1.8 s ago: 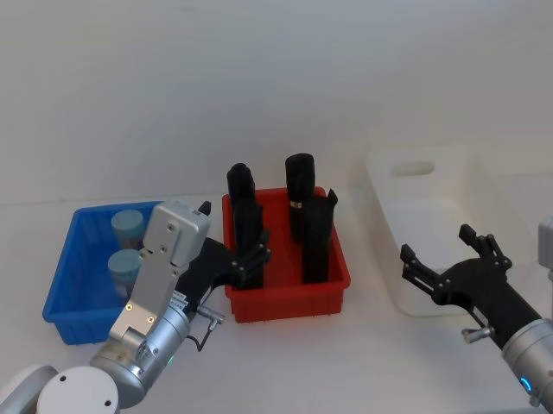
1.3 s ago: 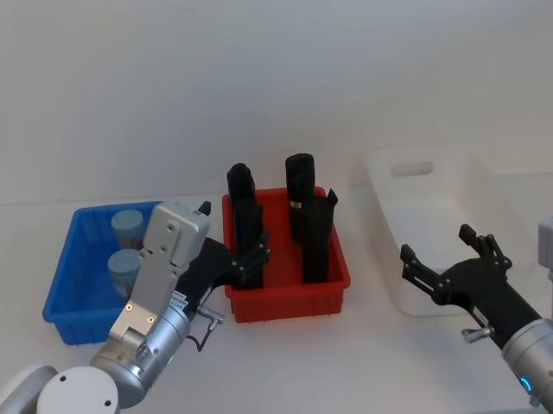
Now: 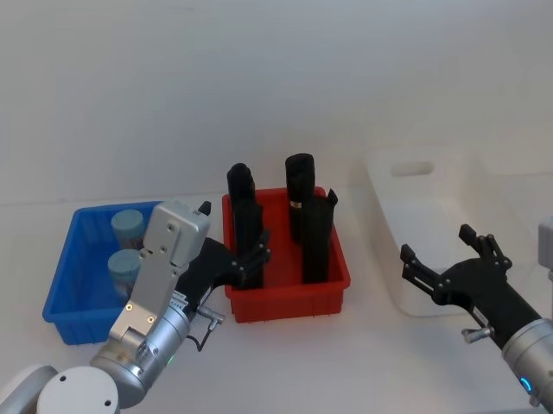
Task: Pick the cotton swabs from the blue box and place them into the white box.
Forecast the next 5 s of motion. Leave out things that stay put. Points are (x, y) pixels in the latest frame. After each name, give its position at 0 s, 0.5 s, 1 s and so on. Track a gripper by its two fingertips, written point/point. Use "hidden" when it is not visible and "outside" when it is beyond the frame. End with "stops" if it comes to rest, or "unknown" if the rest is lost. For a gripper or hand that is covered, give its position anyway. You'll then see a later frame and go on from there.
cotton swab jar with blue lid: (130, 277) (130, 277) hidden (130, 277) (130, 277) (130, 277) (130, 277) (130, 277) (130, 277) (134, 256) (159, 227)
robot's left gripper: (207, 209)/(263, 236) (200, 203)/(255, 227) (179, 197)/(232, 215) (144, 205)/(196, 216) (118, 219)/(169, 226) (103, 236)/(154, 241) (97, 247)/(148, 251) (99, 255)/(148, 258) (110, 258)/(144, 260) (115, 235)/(149, 239) (135, 192)/(169, 202)

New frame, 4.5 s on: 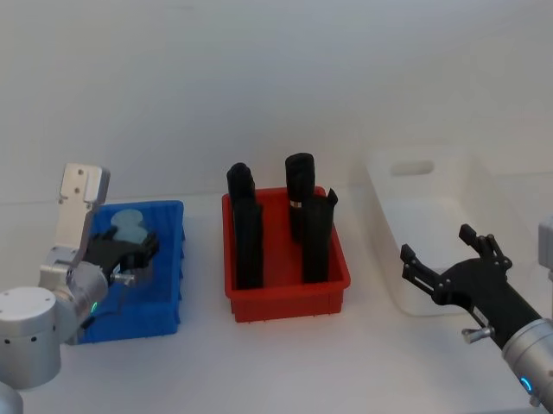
cotton swab jar with blue lid: (134, 256) (159, 227) (186, 203) (223, 202) (244, 202) (250, 202) stops
robot's left gripper: (115, 235)/(149, 239) (135, 192)/(169, 202) (168, 173)/(201, 185) (215, 169)/(244, 184) (234, 169)/(263, 185) (239, 169)/(268, 185) stops
robot's right gripper: (405, 250)/(461, 230) (405, 250)/(461, 230) (405, 250)/(461, 230) (405, 250)/(461, 230) (401, 250)/(457, 230) (366, 255)/(419, 229) (325, 254)/(376, 224) (298, 246)/(346, 216) (268, 241)/(313, 210) (244, 233)/(289, 202) (227, 224)/(271, 195)

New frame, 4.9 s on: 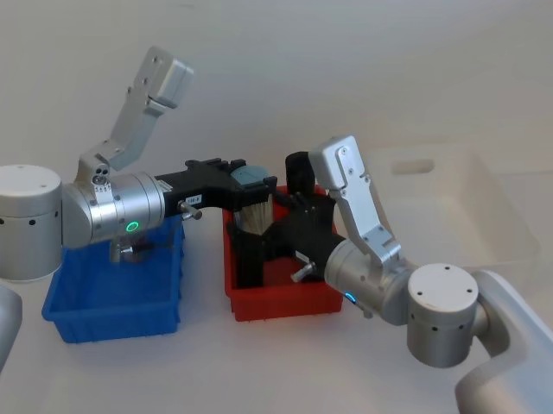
cotton swab jar with blue lid: (252, 203) (252, 203) (256, 201) (260, 200) (285, 195) (334, 188) (376, 187) (407, 190) (438, 194) hidden hidden
robot's right gripper: (229, 226)/(273, 196) (226, 218)/(255, 199) (219, 220)/(247, 202) (228, 213)/(258, 198) (258, 205)/(290, 192) (310, 194)/(344, 185) (370, 189)/(406, 182) (425, 187)/(461, 182) (422, 196)/(455, 191) (408, 211)/(441, 206) (397, 211)/(445, 204)

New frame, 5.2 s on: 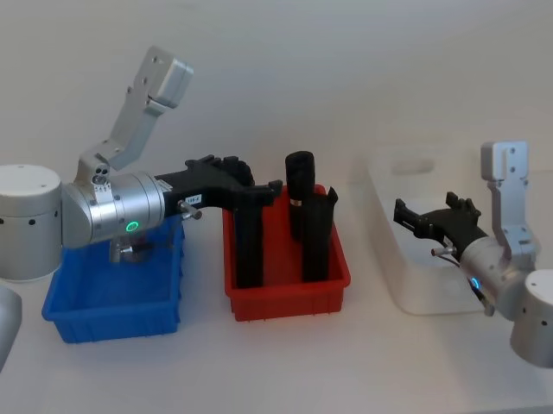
robot's left gripper: (234, 166)/(276, 190) (234, 166)/(276, 190) (232, 171)/(274, 196) (223, 184)/(270, 212) (216, 196)/(267, 225) (208, 208)/(263, 235) stops
robot's right gripper: (399, 204)/(447, 197) (404, 189)/(454, 182) (407, 192)/(458, 184) (411, 211)/(464, 199) (410, 231)/(464, 215) (405, 249)/(461, 229) (405, 250)/(461, 230) (402, 248)/(457, 229) (380, 240)/(430, 219) (337, 235)/(379, 209) (301, 235)/(338, 207)

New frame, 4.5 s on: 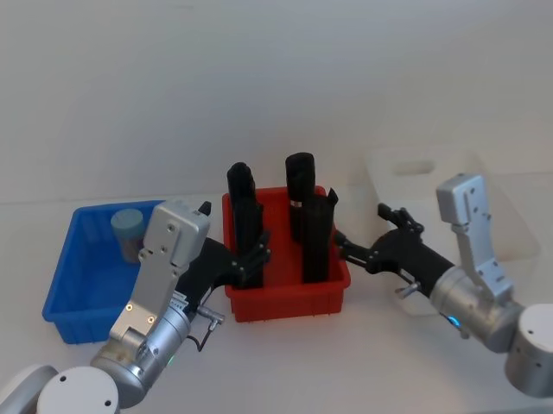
black bag roll: (317, 238) (317, 238) (317, 238) (312, 235) (321, 208) (357, 183) (410, 170) (457, 177) (451, 242) stops
robot's right gripper: (337, 235)/(379, 209) (301, 235)/(338, 207) (288, 233)/(320, 207) (290, 220)/(309, 206) (303, 185)/(322, 174) (338, 156)/(359, 147) (399, 141)/(423, 135) (444, 146)/(470, 142) (441, 157)/(484, 150) (435, 161)/(489, 153) (435, 162)/(488, 154)

